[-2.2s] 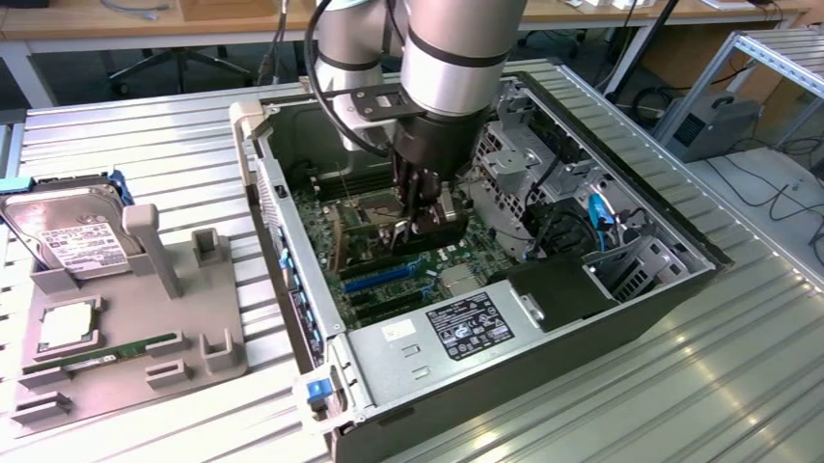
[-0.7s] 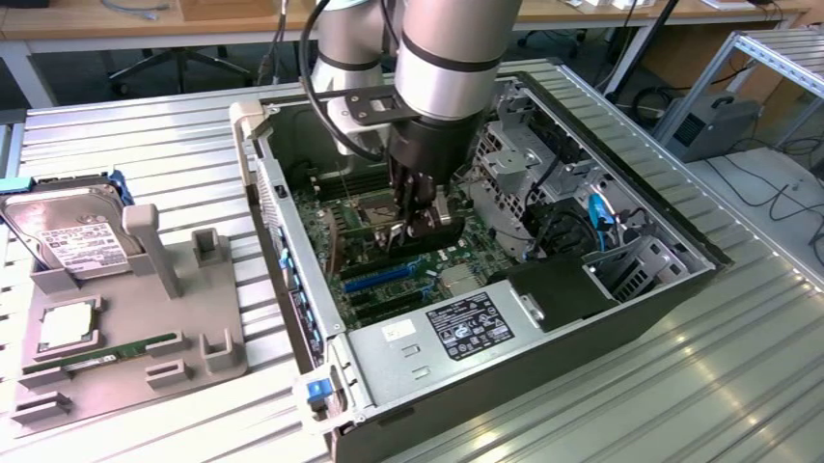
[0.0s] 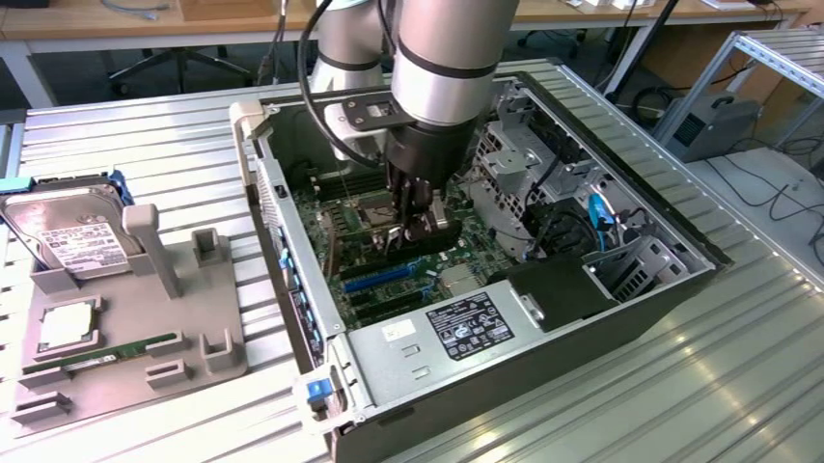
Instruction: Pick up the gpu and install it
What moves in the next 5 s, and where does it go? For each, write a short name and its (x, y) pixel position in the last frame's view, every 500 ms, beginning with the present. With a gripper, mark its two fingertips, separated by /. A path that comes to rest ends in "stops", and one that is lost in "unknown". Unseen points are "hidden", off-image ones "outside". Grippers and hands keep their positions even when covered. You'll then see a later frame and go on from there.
graphics card with metal bracket: (397, 246) (394, 249) (392, 252) (390, 254) (388, 257) (387, 258) (386, 259) stops
gripper: (401, 230)/(407, 241) (398, 233)/(403, 245) (396, 236)/(401, 248) (394, 239)/(399, 251) (391, 242)/(396, 253) (389, 244)/(394, 256) (388, 246)/(393, 258) stops

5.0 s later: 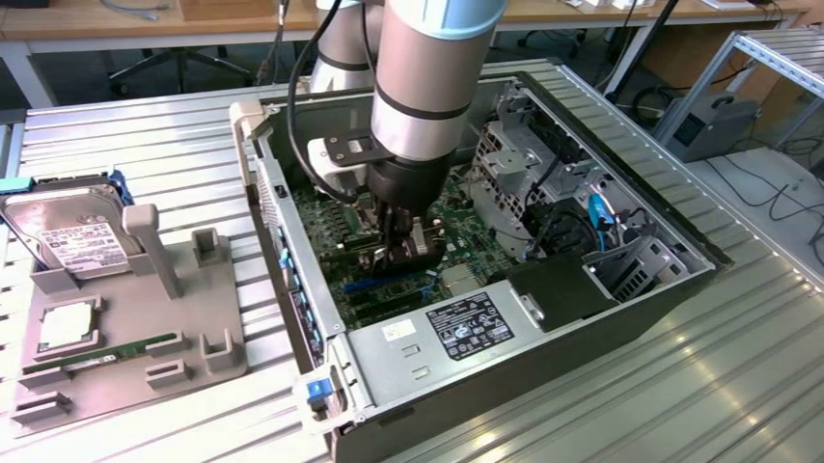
gripper: (386, 251)/(391, 262) (386, 251)/(391, 263) (386, 252)/(390, 264) (384, 252)/(389, 264) (383, 253)/(388, 264) (383, 253)/(387, 265) (381, 251)/(386, 263) (379, 254)/(384, 266) (376, 248)/(387, 272) (376, 239)/(388, 264) (376, 228)/(388, 252)

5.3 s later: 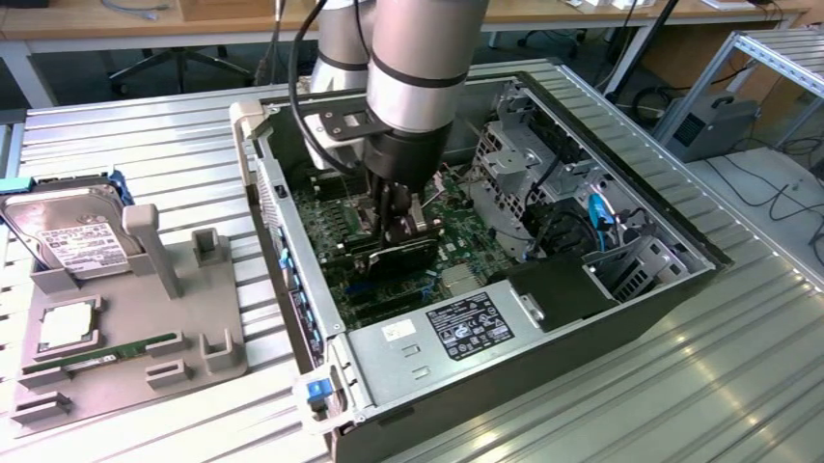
gripper: (379, 230)/(388, 249) (393, 235)/(394, 238) (404, 234)/(405, 234) (407, 233)/(407, 233) (405, 234)/(405, 234) (384, 241)/(384, 241) (368, 247)/(368, 247) (364, 249)/(364, 249) (360, 252)/(360, 252) stops

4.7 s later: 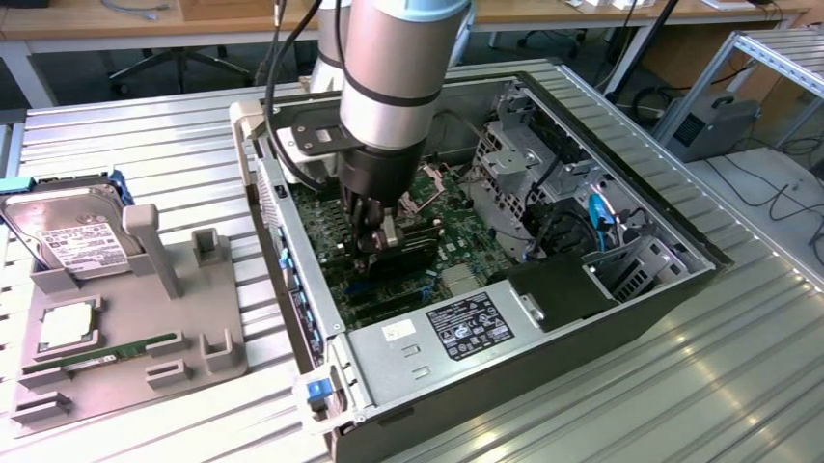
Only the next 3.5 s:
gripper: (358, 253)/(359, 253) (358, 254)/(358, 254) (357, 254)/(357, 255) (357, 255)/(357, 256) (357, 254)/(357, 254) (362, 249)/(362, 250) (377, 246)/(377, 246) (389, 242)/(389, 243)

